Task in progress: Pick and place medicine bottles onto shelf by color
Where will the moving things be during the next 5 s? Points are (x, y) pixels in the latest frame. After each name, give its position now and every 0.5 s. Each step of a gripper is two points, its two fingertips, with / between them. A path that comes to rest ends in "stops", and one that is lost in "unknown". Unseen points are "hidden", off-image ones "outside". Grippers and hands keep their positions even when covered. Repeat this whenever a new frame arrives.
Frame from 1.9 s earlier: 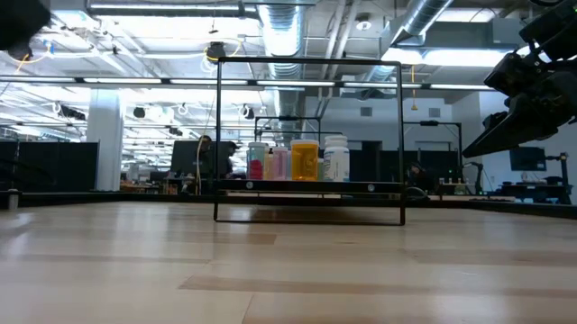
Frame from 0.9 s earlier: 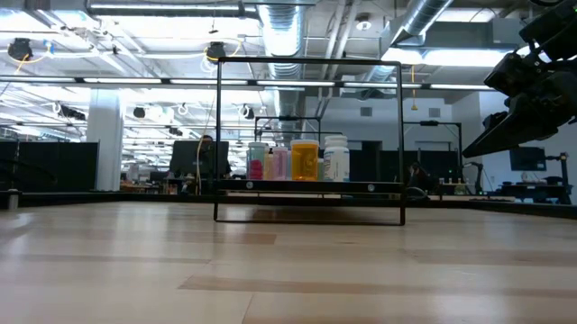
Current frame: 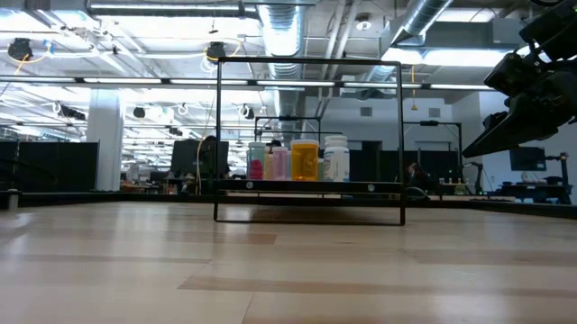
pale yellow bottle: hidden hidden (140, 145) (192, 134) (236, 136) (257, 141) (265, 146) (274, 151) stops
robot's left gripper: outside outside (114, 135)/(123, 133) (191, 118)/(201, 114) (229, 122)/(239, 120) (258, 136)/(269, 133) (269, 140)/(281, 137) stops

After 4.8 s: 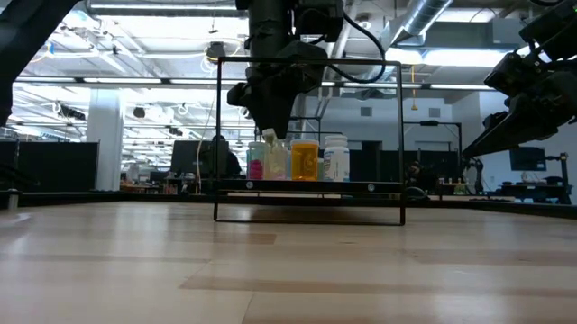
robot's left gripper: (269, 142)/(278, 138) (273, 145)/(282, 142) (272, 147)/(281, 144) (270, 147)/(279, 144) (268, 148)/(276, 145) (267, 148)/(276, 145) (272, 146)/(282, 143) (253, 100)/(260, 99) (100, 71)/(112, 65) outside outside

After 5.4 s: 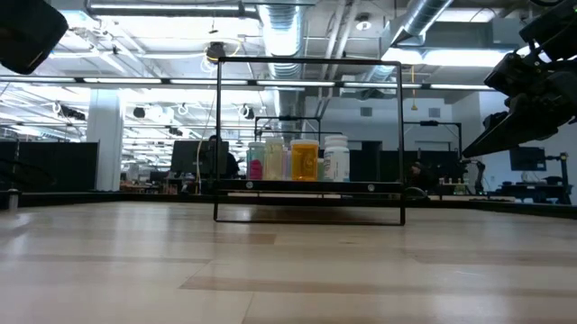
light blue bottle: hidden hidden (37, 110) (155, 99) (210, 123) (239, 150) (250, 156) (255, 157) stops
robot's left gripper: outside outside (2, 105)/(8, 100) (152, 85)/(160, 82) (212, 130)/(222, 126) (232, 150)/(243, 145) (236, 157)/(247, 152) (241, 155)/(253, 149) (237, 154)/(252, 146) (210, 107)/(219, 101) (144, 97)/(151, 93)

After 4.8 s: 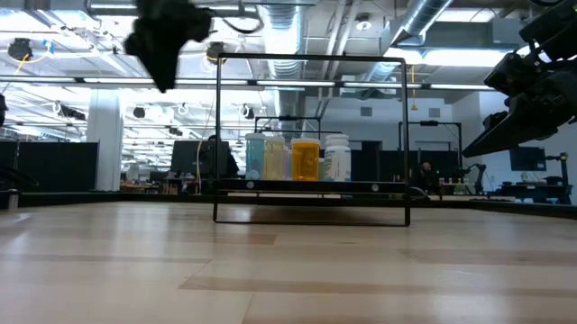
robot's left gripper: (169, 92)/(176, 89) (146, 101)/(151, 95) (163, 106)/(168, 101) (184, 95)/(185, 87) (182, 93)/(180, 83) (179, 107)/(179, 91) (162, 142)/(164, 128) (161, 104)/(160, 87) (160, 96)/(159, 78) stops
robot's right gripper: (474, 150)/(462, 156) (474, 150)/(462, 156) (474, 150)/(463, 156) (474, 150)/(463, 156) (474, 150)/(463, 156) (474, 150)/(463, 156) (474, 150)/(463, 156) (474, 150)/(463, 156) (469, 119)/(461, 130) (458, 130)/(460, 138) (461, 138)/(475, 143)

